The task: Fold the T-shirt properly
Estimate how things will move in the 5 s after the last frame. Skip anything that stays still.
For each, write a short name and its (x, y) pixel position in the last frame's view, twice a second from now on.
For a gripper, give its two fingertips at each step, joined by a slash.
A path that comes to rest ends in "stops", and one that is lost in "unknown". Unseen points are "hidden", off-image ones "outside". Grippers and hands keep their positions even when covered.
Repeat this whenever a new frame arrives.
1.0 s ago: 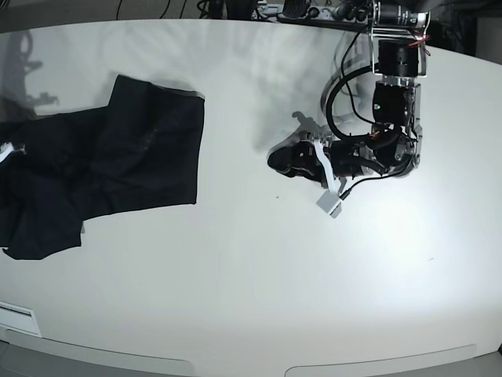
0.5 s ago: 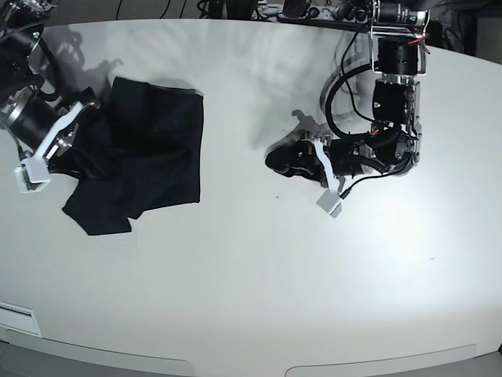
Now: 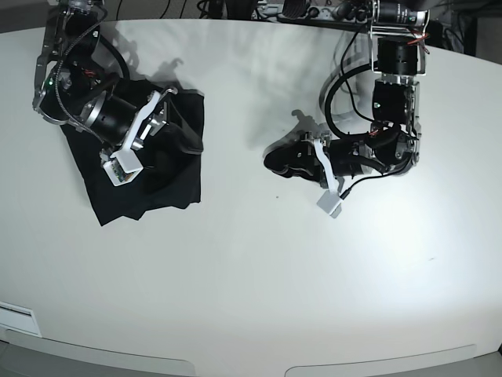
black T-shirt: (137, 151) (147, 148) (149, 144) (149, 143) (136, 146) (128, 158) (128, 161) (127, 158) stops
robot's left gripper: (278, 174)/(272, 169) (288, 178)/(287, 178) (273, 212)/(273, 211) (165, 112)/(165, 111) (175, 127)/(175, 127) (187, 208)/(187, 208) (200, 215)/(200, 215) (184, 193)/(184, 193) (213, 218)/(213, 218) (246, 271)/(246, 271) (296, 203)/(296, 202)
robot's right gripper: (205, 149)/(184, 170) (155, 196)/(153, 198) (99, 211)/(98, 211) (139, 218)/(138, 219) (111, 178)/(111, 179) (88, 150)/(87, 150) (59, 146)/(58, 146) (91, 123)/(90, 123) (66, 134)/(65, 134) (90, 128)/(89, 129) (67, 92)/(66, 93)

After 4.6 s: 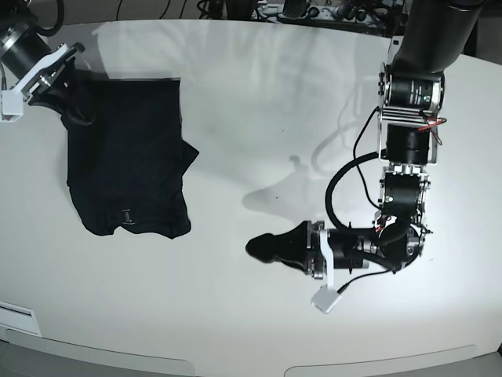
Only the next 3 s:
robot's left gripper: (255, 256)/(255, 256) (308, 176)/(308, 175) (339, 39)/(339, 38) outside outside (344, 1)/(343, 1) (306, 7)/(306, 6)
robot's right gripper: (94, 118)/(93, 118) (66, 85)/(65, 86) (79, 27)/(78, 27) outside outside outside outside

